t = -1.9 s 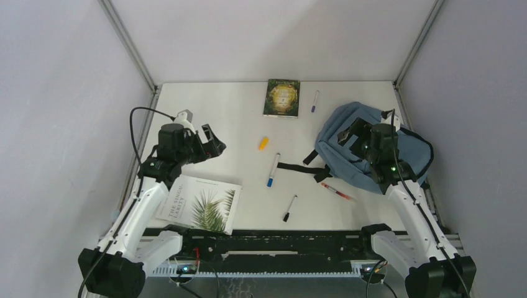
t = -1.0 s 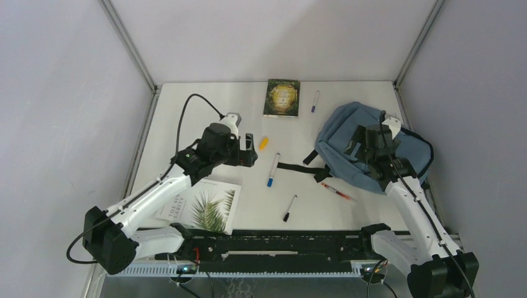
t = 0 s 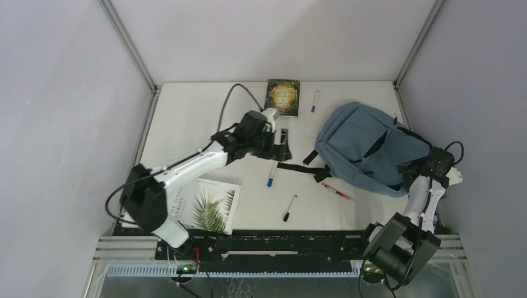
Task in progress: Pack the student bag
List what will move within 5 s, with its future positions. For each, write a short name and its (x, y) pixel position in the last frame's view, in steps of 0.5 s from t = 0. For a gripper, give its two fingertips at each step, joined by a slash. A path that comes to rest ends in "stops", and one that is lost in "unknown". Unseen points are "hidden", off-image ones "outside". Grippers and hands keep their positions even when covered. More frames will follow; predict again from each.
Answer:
blue backpack: (371, 149) (371, 148) (376, 146) (379, 138) (382, 130) (385, 121) (380, 129) (374, 136) (371, 142) (371, 142) (371, 148)
robot's left gripper: (271, 153)/(291, 156) (300, 146)/(318, 149) (320, 146)/(334, 146) (333, 137)/(345, 135) (318, 110)/(337, 109) (270, 103)/(290, 102) (261, 130)/(281, 131) (260, 134)/(280, 136) (257, 142)/(277, 144) stops
robot's right gripper: (401, 174)/(410, 197) (394, 181)/(396, 186) (396, 175)/(396, 175) (389, 161)/(389, 161) (401, 124)/(401, 124) (386, 106)/(386, 106) (367, 136)/(368, 144) (349, 144)/(364, 161) (379, 164)/(386, 182) (376, 169)/(376, 170) (383, 150)/(383, 150)

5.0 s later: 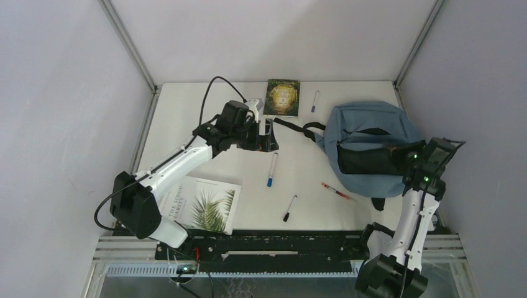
white book with palm leaf cover: (198, 203) (198, 203) (198, 203) (198, 203) (204, 198) (222, 179) (219, 178) (216, 177) (208, 171) stops
robot's left gripper: (258, 145)/(277, 147) (249, 145)/(270, 147) (208, 147)/(231, 142) (182, 178)/(203, 166) (196, 190)/(215, 178) (207, 166)/(228, 158) (191, 192)/(208, 176) (190, 184)/(206, 168) (181, 153)/(198, 139) (165, 159)/(185, 143) (180, 178)/(196, 162)
robot's right gripper: (384, 145)/(384, 145) (383, 129)/(383, 131) (357, 128)/(374, 142) (278, 158)/(299, 153) (245, 184)/(262, 182) (251, 172)/(268, 172) (244, 156)/(261, 155) (226, 178)/(242, 175) (217, 196)/(231, 191) (232, 164)/(248, 165) (222, 167)/(232, 170)

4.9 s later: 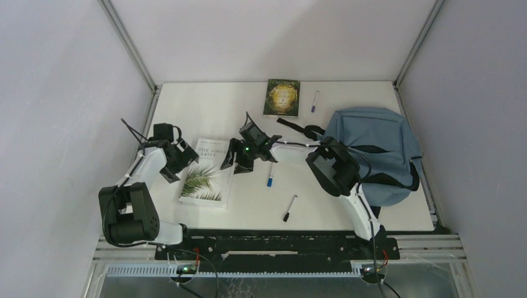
white book with palm leaf cover: (208, 171) (208, 162) (210, 139) (212, 130) (215, 119) (209, 111) (213, 113) (214, 117) (213, 118) (207, 118) (231, 115)
robot's left gripper: (179, 178)/(195, 162) (179, 176)/(195, 160) (149, 134)/(169, 117) (165, 160)/(182, 141) (190, 169)/(199, 149) (204, 160)/(208, 143) (199, 148)/(205, 133) (197, 144)/(204, 127) (194, 136)/(199, 121) (195, 127)/(196, 123) (194, 99)/(195, 97)
robot's right gripper: (223, 167)/(234, 171) (223, 163)/(223, 163) (225, 133)/(225, 133) (227, 125)/(227, 125) (232, 111)/(232, 111) (231, 106)/(231, 106) (233, 108)/(233, 108) (234, 112)/(234, 112) (233, 119)/(233, 119) (231, 121)/(231, 121) (283, 104)/(296, 111)

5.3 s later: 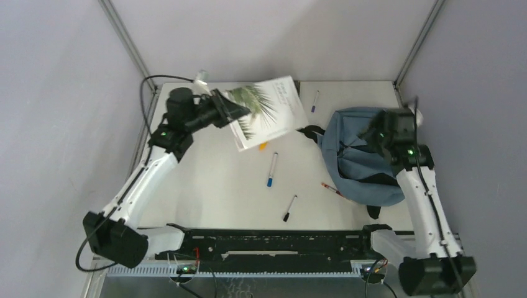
blue backpack: (371, 155) (371, 155) (369, 153) (369, 144) (370, 138) (370, 138) (370, 138) (367, 148) (364, 154) (363, 151) (361, 146)
white book with palm leaf cover: (266, 112) (282, 128) (251, 120) (244, 121) (250, 126) (262, 133) (271, 138) (293, 140) (313, 148) (326, 155) (335, 152)
red pen: (337, 191) (337, 191) (337, 191) (329, 187) (324, 184) (324, 184) (324, 184) (321, 186) (321, 188) (317, 184) (310, 179)
robot's left gripper: (246, 111)/(248, 110) (266, 126)/(268, 125) (232, 117)/(234, 116) (228, 121)/(230, 120) (236, 124)/(238, 123) (242, 127)/(245, 126) (253, 133)/(255, 132) (273, 136)/(276, 135) (295, 139)/(297, 137) (305, 150)/(307, 148) (317, 142)/(319, 139)
robot's right gripper: (359, 132)/(373, 143) (373, 164)/(383, 178) (336, 177)/(346, 184) (330, 146)/(338, 152) (348, 142)/(363, 146) (352, 150)/(368, 152) (358, 154)/(373, 155) (379, 137)/(379, 137) (379, 129)/(379, 129) (380, 115)/(380, 115) (375, 117)/(375, 117)

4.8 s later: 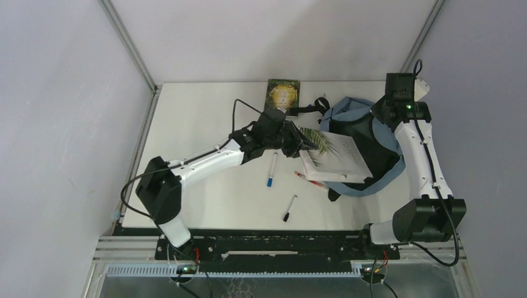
white book with palm leaf cover: (333, 156) (338, 147) (342, 138) (345, 133) (347, 135) (346, 139) (344, 143) (344, 148) stops
red pen: (312, 180) (307, 177) (301, 175) stops
robot's left gripper: (314, 149)/(316, 147) (322, 137)/(323, 135) (332, 134)/(334, 132) (341, 130)/(342, 128) (341, 143)/(352, 128) (331, 146)/(343, 135) (306, 133)/(309, 131) (329, 135)/(332, 133) (323, 148)/(335, 146) (304, 142)/(317, 140) (321, 143)/(330, 141)
robot's right gripper: (378, 113)/(378, 113) (374, 117)/(374, 117) (372, 116)/(372, 116) (366, 116)/(366, 116) (367, 118)/(367, 118) (370, 119)/(370, 119) (370, 119)/(370, 119) (369, 119)/(369, 119) (365, 128)/(365, 128) stops

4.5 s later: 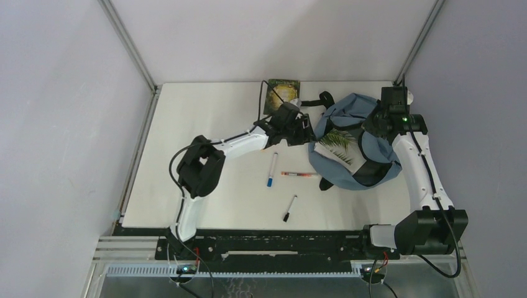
blue backpack: (357, 142) (357, 142) (357, 142) (358, 144) (361, 148) (363, 149) (363, 149) (364, 149) (369, 154) (374, 156) (374, 156)
white book with palm leaf cover: (342, 149) (343, 151) (345, 152) (348, 157) (350, 162) hidden hidden hidden hidden hidden hidden
robot's left gripper: (305, 143)/(317, 140) (322, 143)/(331, 141) (341, 155)/(353, 154) (315, 143)/(328, 143) (265, 125)/(280, 122) (251, 129)/(268, 127) (249, 139)/(266, 137) (249, 142)/(266, 140) (250, 143)/(267, 141) (250, 144)/(267, 142) (247, 151)/(264, 150)
robot's right gripper: (367, 128)/(367, 128) (366, 128)/(366, 128) (366, 129)/(366, 129) (374, 145)/(374, 145) (360, 147)/(375, 154) (322, 113)/(335, 117) (318, 96)/(325, 102) (313, 103)/(320, 110) (317, 121)/(326, 127) (319, 90)/(332, 101) (309, 89)/(321, 101)

